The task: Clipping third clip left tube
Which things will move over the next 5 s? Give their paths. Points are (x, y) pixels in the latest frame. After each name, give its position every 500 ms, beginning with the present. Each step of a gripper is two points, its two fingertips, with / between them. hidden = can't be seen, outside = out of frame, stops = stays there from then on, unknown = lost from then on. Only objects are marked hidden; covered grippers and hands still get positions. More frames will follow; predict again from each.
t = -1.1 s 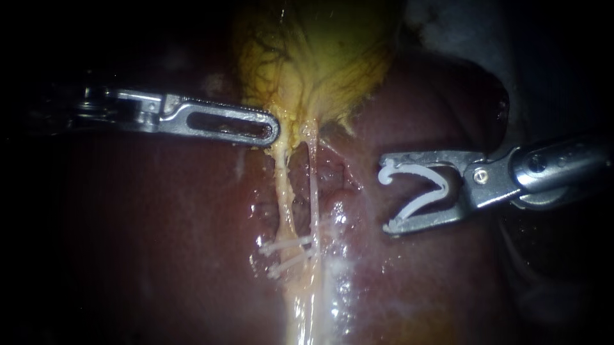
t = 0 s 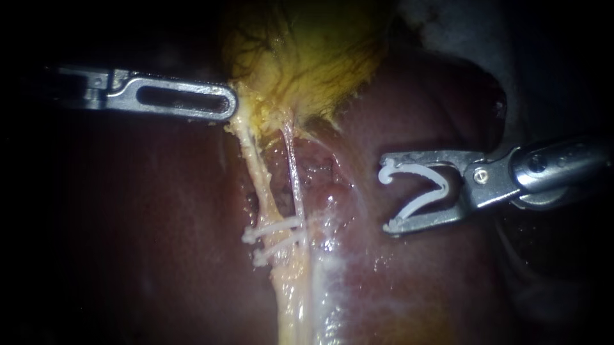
white surgical clip: (413, 194) (382, 194) (347, 201) (330, 206) (324, 208) (318, 210) (308, 205) (289, 205) (271, 207) (260, 205) (249, 200)
right gripper: (381, 160)/(385, 229) (349, 160)/(352, 230) (315, 170)/(317, 238) (300, 179)/(301, 242) (296, 184)/(298, 243) (291, 189)/(294, 244) (281, 186)/(286, 235) (260, 188)/(269, 234) (242, 191)/(254, 235) (231, 191)/(244, 233) (220, 188)/(233, 227)

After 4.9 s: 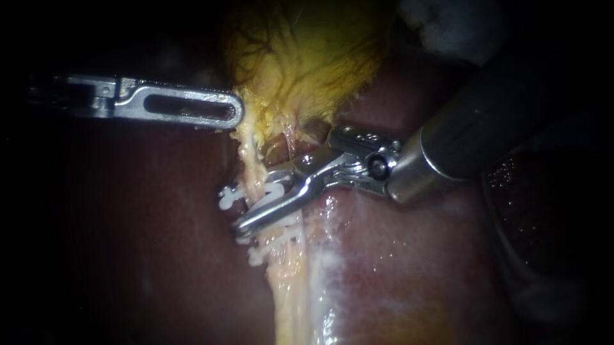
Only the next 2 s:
white surgical clip: (250, 203) (245, 190) (241, 190) stops
thick yellowish tube: (261, 207) (255, 199) (253, 200) stops
right gripper: (222, 191)/(235, 231) (214, 179)/(225, 213) (209, 184)/(218, 209) (207, 186)/(211, 201) (206, 192)/(209, 205)

